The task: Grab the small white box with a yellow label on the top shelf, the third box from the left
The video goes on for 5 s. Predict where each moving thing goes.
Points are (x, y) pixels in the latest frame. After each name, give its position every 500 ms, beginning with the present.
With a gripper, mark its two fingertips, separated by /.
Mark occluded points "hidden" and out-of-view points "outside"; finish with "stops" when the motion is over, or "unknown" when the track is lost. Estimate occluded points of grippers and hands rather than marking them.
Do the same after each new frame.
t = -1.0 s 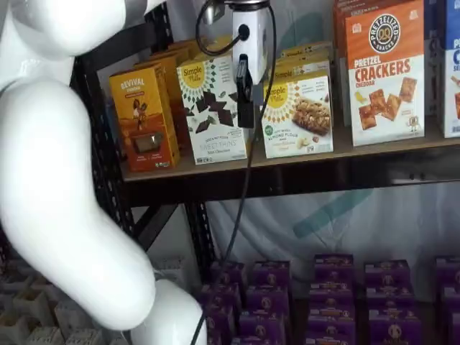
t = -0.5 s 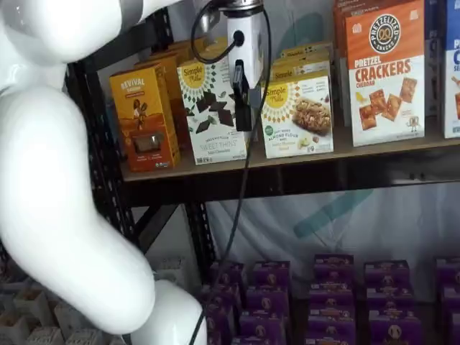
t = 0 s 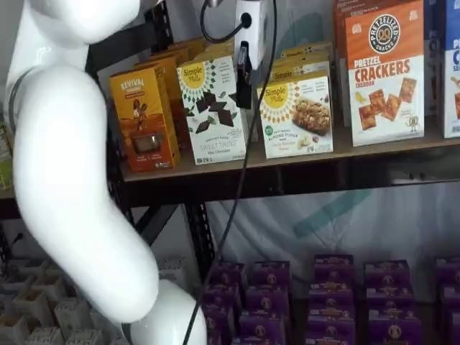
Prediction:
small white and yellow almond flour bars box: (295, 116) (295, 116) (295, 116) (295, 116) (295, 116) (295, 116) (295, 116) (295, 116) (289, 119) (277, 126) (265, 134)
gripper: (245, 104)/(255, 81) (262, 94)/(270, 69) (275, 110)/(281, 85) (276, 114)/(282, 94) (277, 115)/(283, 96) (278, 114)/(282, 99) (279, 113)/(282, 100) (280, 112)/(282, 102) (275, 111)/(278, 103) (262, 114)/(266, 106) (249, 123)/(252, 115)

